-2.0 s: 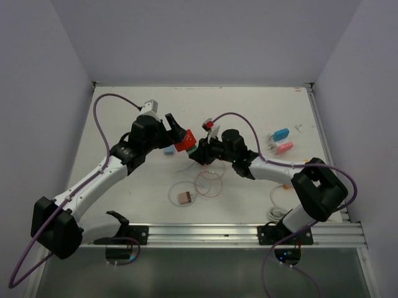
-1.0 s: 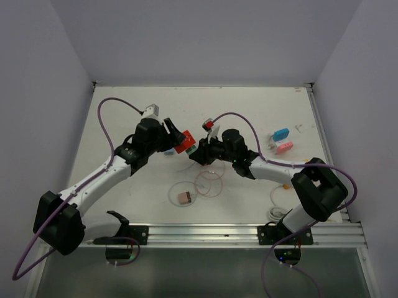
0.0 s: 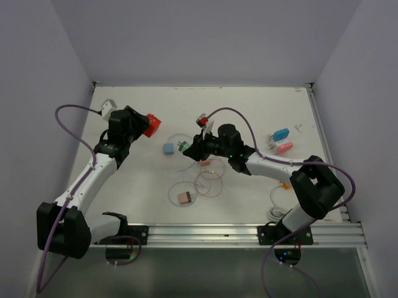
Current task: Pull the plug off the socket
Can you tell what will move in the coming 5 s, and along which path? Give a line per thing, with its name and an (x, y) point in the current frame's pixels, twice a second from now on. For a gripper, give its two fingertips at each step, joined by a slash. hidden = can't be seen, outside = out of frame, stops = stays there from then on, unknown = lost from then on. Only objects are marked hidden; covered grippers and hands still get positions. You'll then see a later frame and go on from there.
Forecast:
red cube socket: (150, 125) (140, 125) (137, 139) (131, 139) stops
green charger plug: (185, 148) (185, 156) (183, 163) (185, 160) stops
salmon charger plug: (205, 161) (205, 161) (205, 161) (208, 158) (209, 156) stops
white cube socket: (280, 142) (280, 142) (280, 142) (280, 142) (280, 142) (280, 142) (280, 142) (280, 142) (280, 141) (274, 141) (247, 144)
blue flat plug adapter: (280, 134) (280, 134) (280, 134) (280, 134) (280, 134) (280, 134) (280, 134) (280, 134) (280, 134) (275, 133) (246, 137)
pink flat plug adapter: (284, 147) (284, 147) (284, 147) (284, 147) (284, 147) (284, 147) (284, 147) (284, 147) (284, 147) (279, 146) (257, 145)
white flat plug adapter: (274, 138) (274, 138) (274, 138) (274, 138) (274, 138) hidden hidden (274, 138) (273, 138) (268, 138) (240, 142)
robot's left gripper: (139, 128)/(148, 118) (127, 127)/(138, 118) (126, 138)/(139, 133) (123, 136)/(136, 133) (118, 134)/(131, 131) (114, 127)/(135, 122) (119, 127)/(141, 122) (132, 134)/(153, 132) stops
robot's right gripper: (184, 152)/(187, 149) (184, 160)/(187, 158) (181, 165)/(188, 162) (184, 160)/(197, 155) (186, 154)/(201, 148) (202, 144)/(220, 139) (259, 129)/(281, 136) (295, 138)/(312, 153) (284, 138)/(297, 149) (282, 142)/(285, 144) (250, 140)/(253, 141)

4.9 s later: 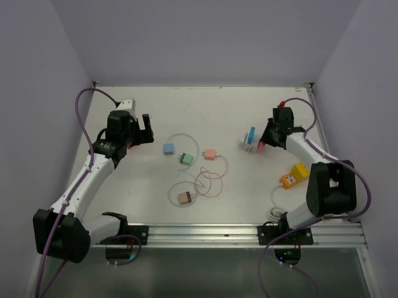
salmon charger plug: (210, 155) (204, 157) (202, 158) (202, 158) (203, 159) (202, 159) (201, 160) (200, 161) (200, 163) stops
white cube socket: (252, 143) (222, 149) (221, 149) (220, 150) (220, 150) (219, 150) (218, 150) (218, 152) (218, 154) (217, 157) (216, 159)
blue flat plug adapter: (251, 135) (220, 143) (219, 143) (219, 144) (219, 144) (218, 144) (217, 144) (216, 145) (216, 147) (216, 150) (216, 152)
pink flat plug adapter: (261, 144) (233, 147) (231, 147) (231, 148) (231, 148) (230, 148) (231, 148) (231, 152) (231, 154) (230, 158) (229, 160)
white flat plug adapter: (244, 141) (214, 148) (212, 148) (211, 149) (211, 149) (210, 150) (208, 150) (207, 151) (207, 152) (206, 153) (205, 154)
robot's left gripper: (131, 135)/(152, 133) (141, 136)/(161, 135) (160, 140)/(178, 140) (192, 145)/(209, 145) (203, 147)/(214, 147) (205, 147)/(209, 147) (202, 147)/(205, 146) (201, 148)/(204, 147) stops
robot's right gripper: (261, 140)/(264, 141) (231, 143)/(234, 143) (230, 143)/(233, 143) (230, 144)/(233, 144) (230, 144)/(232, 144) (229, 144)/(232, 144) (232, 144)/(234, 145) (235, 148)/(246, 153) (219, 142)/(237, 144) (207, 144)/(227, 144) (210, 152)/(226, 153)

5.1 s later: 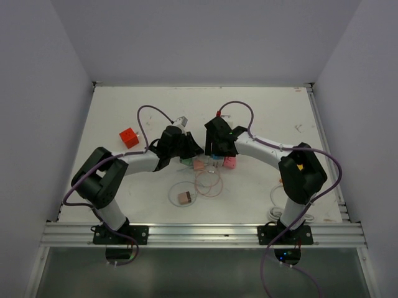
white cube socket: (216, 159) (215, 159) (218, 150) (237, 151) (234, 152) (227, 152) (222, 156) (220, 155) (221, 157) stops
blue flat plug adapter: (216, 152) (215, 152) (221, 145) (238, 146) (236, 147) (229, 146) (223, 149) (221, 148) (220, 150) stops
pink flat plug adapter: (229, 161) (228, 161) (228, 152) (247, 153) (244, 153) (237, 152) (230, 156) (231, 153) (233, 155) stops
white flat plug adapter: (205, 155) (202, 153) (203, 146) (194, 129) (180, 133) (171, 151) (169, 164) (168, 167) stops
robot's left gripper: (200, 151)/(203, 151) (198, 150)/(200, 150) (198, 142)/(200, 142) (189, 128)/(191, 127) (171, 127)/(173, 126) (166, 151)/(169, 150) (161, 150)/(175, 145) (163, 151)/(177, 147) (166, 152)/(181, 149) (174, 151)/(189, 152) (179, 146)/(194, 151)
robot's right gripper: (210, 153)/(225, 154) (210, 152)/(223, 153) (214, 143)/(225, 144) (230, 143)/(242, 145) (228, 145)/(240, 145) (220, 146)/(231, 145) (214, 153)/(225, 150) (214, 151)/(226, 148) (214, 154)/(228, 151) (210, 147)/(223, 144) (214, 150)/(220, 149)

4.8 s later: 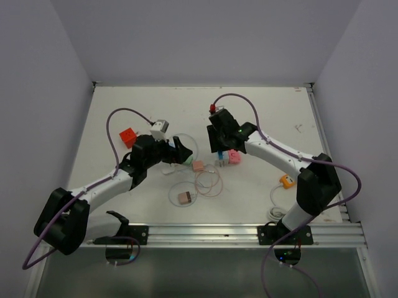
white cube socket: (221, 159) (222, 159) (220, 153) (212, 158) (207, 161) (206, 161) (206, 160) (200, 161) (197, 145) (188, 141) (183, 141)
blue flat plug adapter: (220, 151) (221, 152) (221, 148) (216, 152) (212, 153) (212, 153) (214, 150) (223, 136) (232, 130) (217, 142) (210, 153)
pink flat plug adapter: (234, 156) (234, 156) (234, 150) (227, 155) (222, 156) (220, 156) (218, 155) (210, 159) (205, 142) (198, 137) (195, 135)
robot's left gripper: (176, 149)/(192, 152) (189, 147)/(204, 158) (197, 151)/(211, 167) (198, 150)/(212, 167) (201, 149)/(215, 166) (202, 151)/(211, 162) (203, 150)/(213, 160) (194, 154)/(204, 164) (187, 143)/(199, 151) (172, 137)/(185, 142) (174, 139)/(187, 145)
robot's right gripper: (213, 148)/(221, 146) (218, 151)/(221, 150) (219, 146)/(222, 145) (215, 152)/(218, 150) (212, 153)/(214, 151) (211, 152)/(214, 151) (214, 150)/(217, 149) (222, 137)/(225, 136) (232, 131)/(236, 130) (212, 146)/(214, 146) (207, 149)/(215, 150)

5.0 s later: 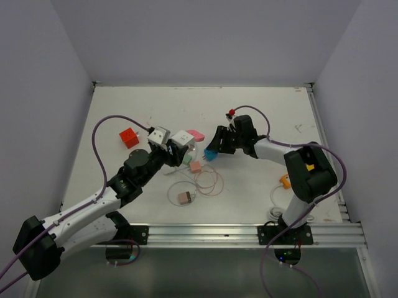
white cube socket: (183, 141) (184, 143) (187, 138) (195, 139) (197, 140) (197, 143) (196, 142) (194, 145) (185, 152) (166, 154) (142, 160)
pink flat plug adapter: (195, 135) (196, 138) (200, 132) (208, 133) (210, 133) (211, 134) (209, 133) (207, 135) (215, 131) (225, 137) (210, 161)
robot's left gripper: (174, 139)/(187, 145) (175, 142)/(187, 149) (178, 137)/(190, 143) (188, 137)/(199, 145) (188, 138)/(199, 145) (188, 140)/(200, 148) (188, 140)/(199, 148) (186, 142)/(198, 150) (179, 151)/(190, 159) (160, 154)/(173, 156) (134, 164)/(147, 159)
robot's right gripper: (207, 149)/(215, 150) (209, 137)/(223, 141) (207, 130)/(218, 138) (205, 126)/(214, 134) (208, 129)/(213, 133) (212, 130)/(215, 132) (209, 130)/(215, 133) (208, 133)/(210, 133) (209, 138)/(210, 139) (227, 133)/(229, 134) (208, 163)/(211, 163)

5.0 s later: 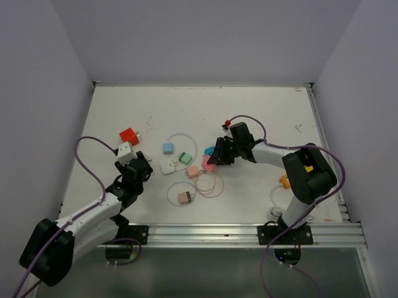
yellow cube adapter: (302, 170) hidden hidden (302, 170) (301, 171) (293, 164) (260, 150) (248, 142) stops
orange power strip: (297, 176) (297, 176) (297, 176) (297, 176) (297, 176) (289, 169) (253, 153) (240, 143) (238, 143) stops
robot's left gripper: (133, 165)/(145, 160) (130, 165)/(147, 156) (134, 143)/(156, 137) (131, 139)/(154, 139) (126, 140)/(150, 139) (133, 140)/(156, 141) (157, 144)/(177, 148) (200, 155)/(217, 160) (229, 154)/(244, 160) (233, 155)/(239, 156) (233, 156)/(239, 157)
robot's right gripper: (208, 162)/(211, 163) (216, 155)/(234, 157) (269, 142)/(290, 152) (304, 152)/(321, 169) (298, 159)/(311, 174) (293, 156)/(303, 166) (258, 144)/(267, 152) (247, 136)/(255, 142) (245, 138)/(253, 144) stops

